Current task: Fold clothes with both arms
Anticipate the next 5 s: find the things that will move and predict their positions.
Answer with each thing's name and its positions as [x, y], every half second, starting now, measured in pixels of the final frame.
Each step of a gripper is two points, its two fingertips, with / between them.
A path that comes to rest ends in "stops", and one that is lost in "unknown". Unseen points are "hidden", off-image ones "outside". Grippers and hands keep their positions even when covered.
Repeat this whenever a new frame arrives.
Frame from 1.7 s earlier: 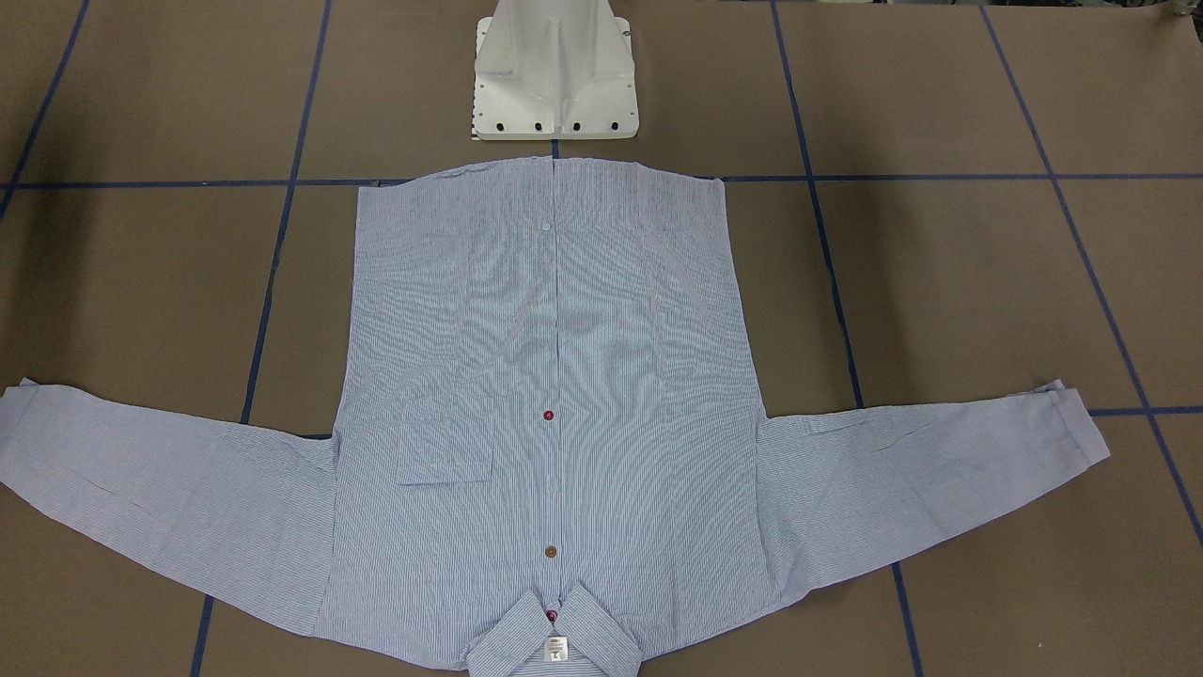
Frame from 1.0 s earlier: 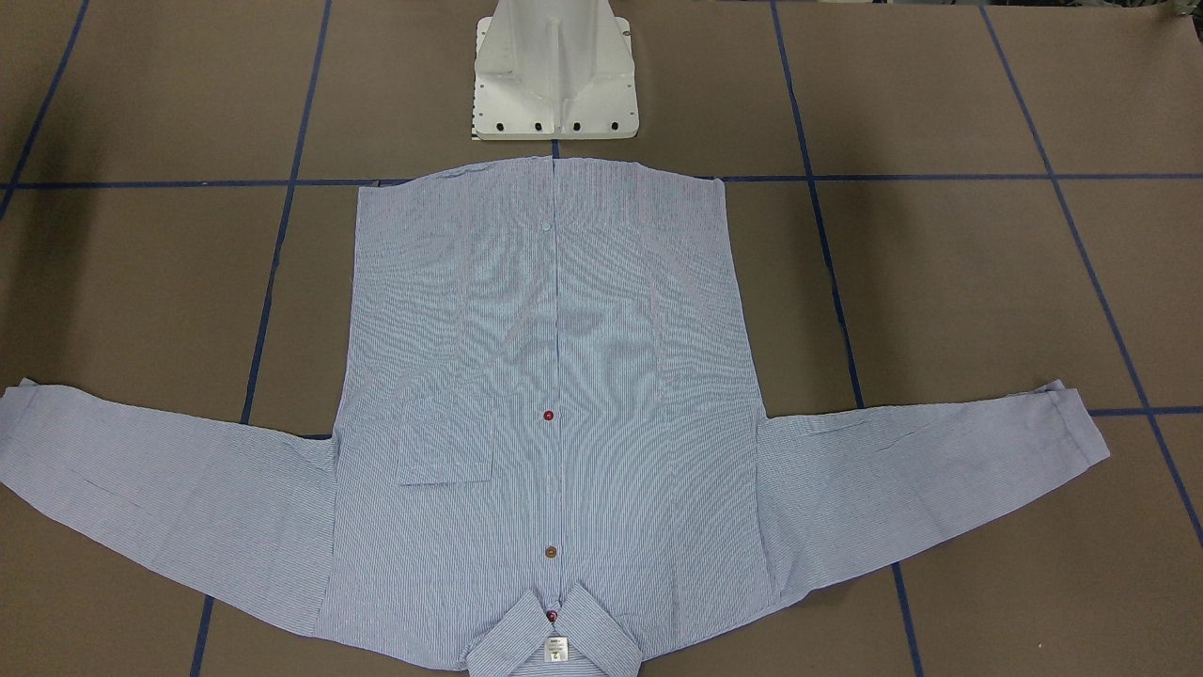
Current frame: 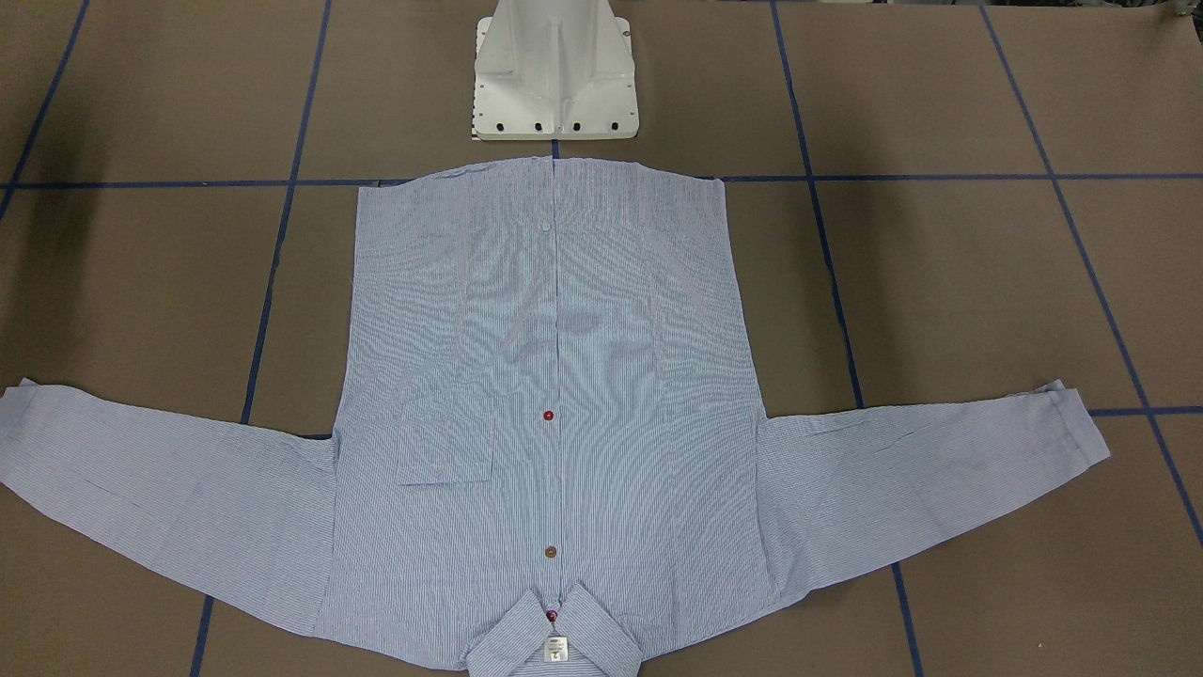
robot's right gripper: outside outside [5, 344]/outside [29, 365]/outside [35, 388]/outside [42, 399]/outside [40, 404]/outside [37, 407]/outside [32, 405]/[9, 396] [22, 401]/[22, 401] [19, 409]/[19, 409]

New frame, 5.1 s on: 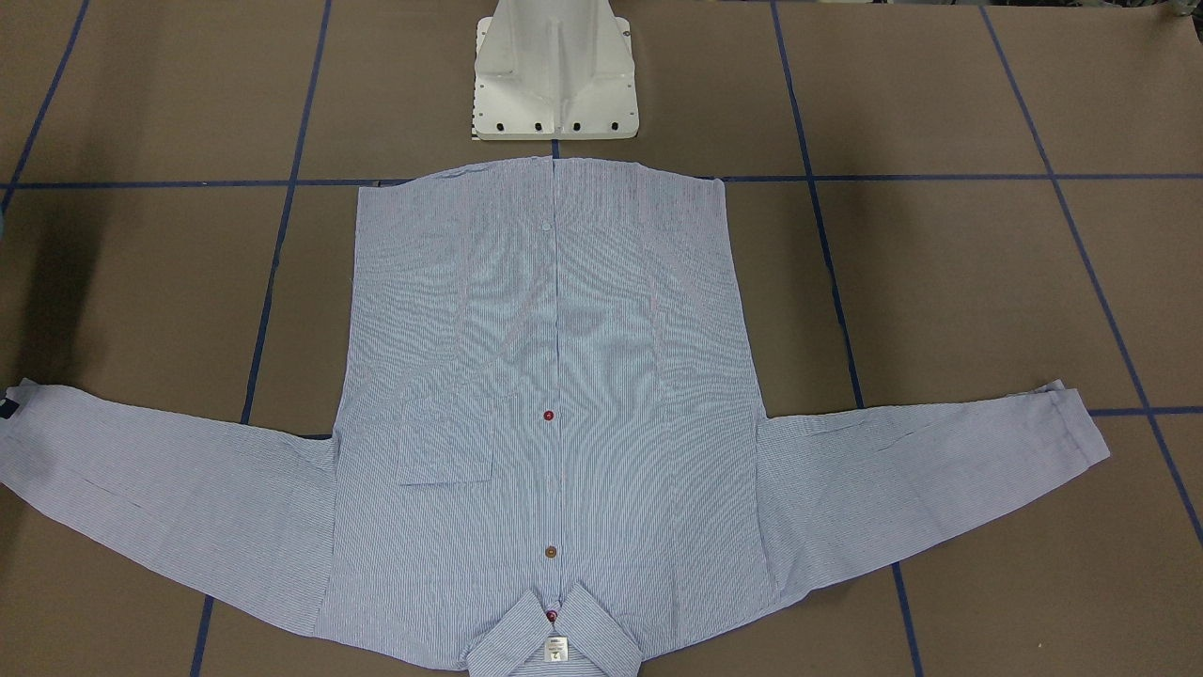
light blue striped shirt: [547, 434] [547, 434] [547, 434] [547, 434] [547, 434] [547, 434] [556, 434] [568, 434] [580, 434] [589, 433] [594, 431]
robot's right gripper: [16, 412]/[15, 412] [24, 422]/outside [23, 423]/outside [20, 423]/outside [13, 421]/outside [11, 421]/[10, 421] [14, 420]/[13, 419] [115, 420]/[114, 420] [337, 408]/[336, 408] [470, 405]/[469, 404] [552, 406]/[551, 405]

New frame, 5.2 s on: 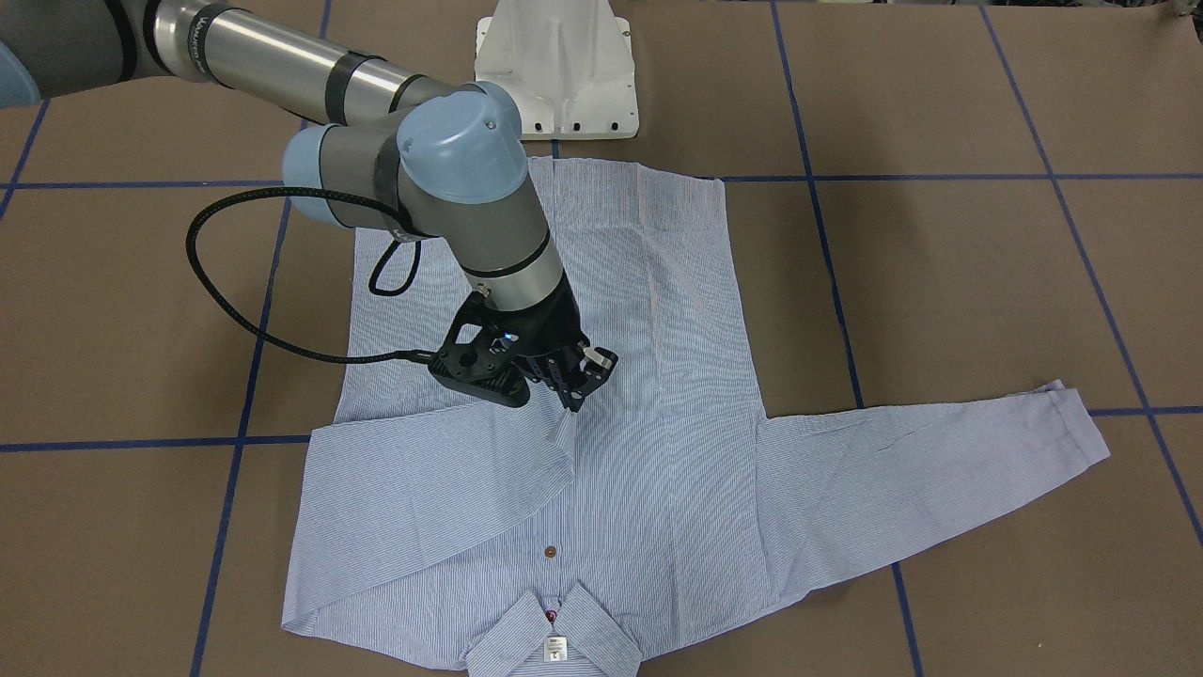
robot's left gripper: outside outside outside outside outside outside outside outside outside/[1174, 288] [1158, 389]/[1096, 383] [1117, 410]/[1071, 408]
robot's right gripper: [575, 405]/[574, 404] [593, 405]/[591, 404] [622, 424]/[621, 424] [634, 432]/[633, 431] [643, 437]/[642, 436] [651, 440]/[648, 439] [671, 442]/[637, 432] [681, 448]/[613, 425] [589, 437]/[526, 408] [463, 412]/[408, 383] [437, 411]/[383, 381]

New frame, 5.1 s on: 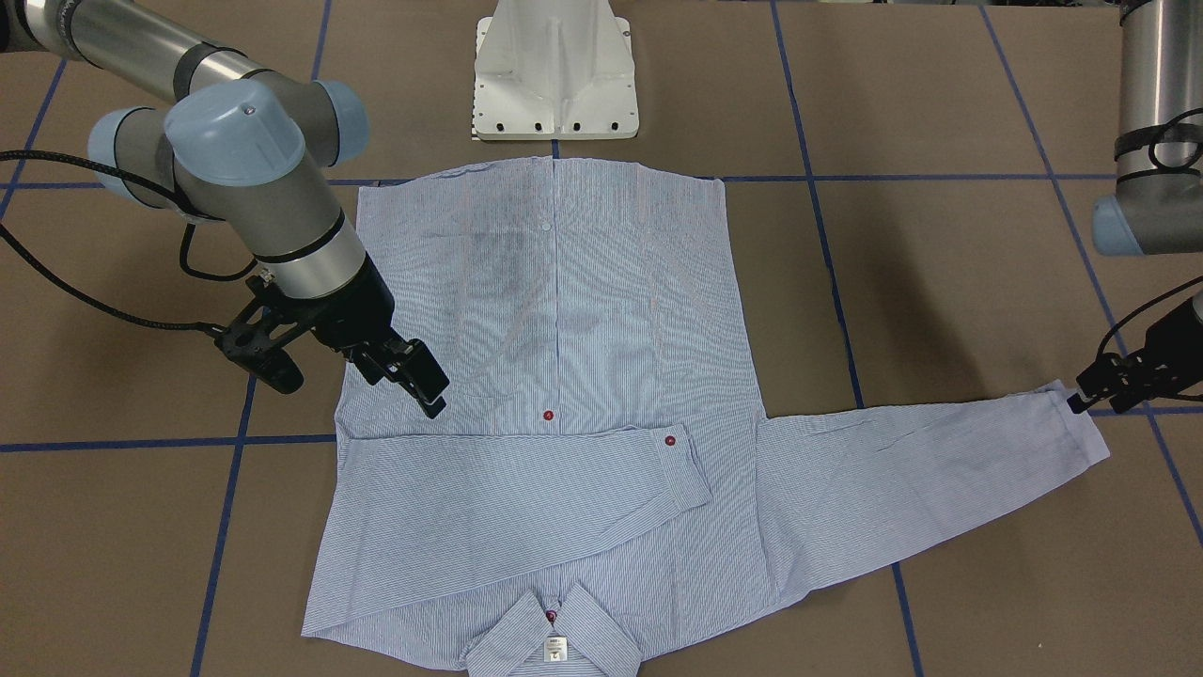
light blue striped shirt: [600, 429] [600, 429] [600, 429] [600, 429] [598, 429] [587, 427] [576, 425] [563, 421] [551, 418] stops
robot's left gripper: [1113, 409]/[1071, 408] [1104, 407]/[1069, 407] [1085, 406]/[1055, 406] [1072, 406]/[1062, 406] [1051, 410]/[1050, 410] [996, 436]/[996, 437] [801, 406]/[800, 407] [607, 372]/[606, 373] [515, 371]/[514, 371] [477, 355]/[476, 355] [454, 336]/[454, 336]
robot's right gripper: [437, 412]/[382, 382] [437, 413]/[381, 384] [439, 412]/[383, 384] [443, 411]/[388, 383] [439, 412]/[383, 383] [380, 426]/[325, 394] [283, 424]/[227, 395] [216, 425]/[158, 398] stops

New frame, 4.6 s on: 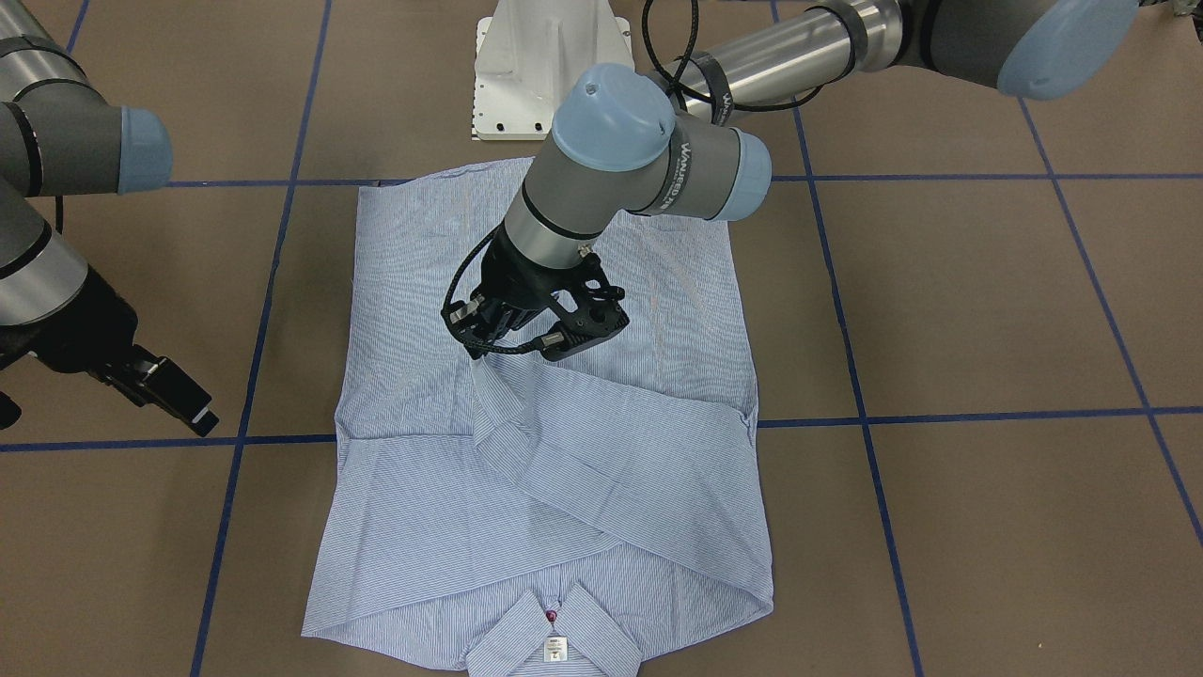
robot's left gripper: [474, 353]/[474, 353] [453, 334]/[452, 334] [444, 332]/[438, 333] [444, 314]/[395, 324] [536, 260]/[474, 260] [641, 245]/[584, 233] [661, 251]/[603, 240] stops
robot's right gripper: [211, 428]/[153, 402] [210, 429]/[152, 402] [202, 428]/[145, 401] [198, 411]/[142, 384] [291, 334]/[239, 310] [364, 227]/[320, 206] [380, 183]/[344, 160] [379, 187]/[347, 163] [378, 193]/[348, 169] [376, 195]/[350, 175] [371, 193]/[357, 182]

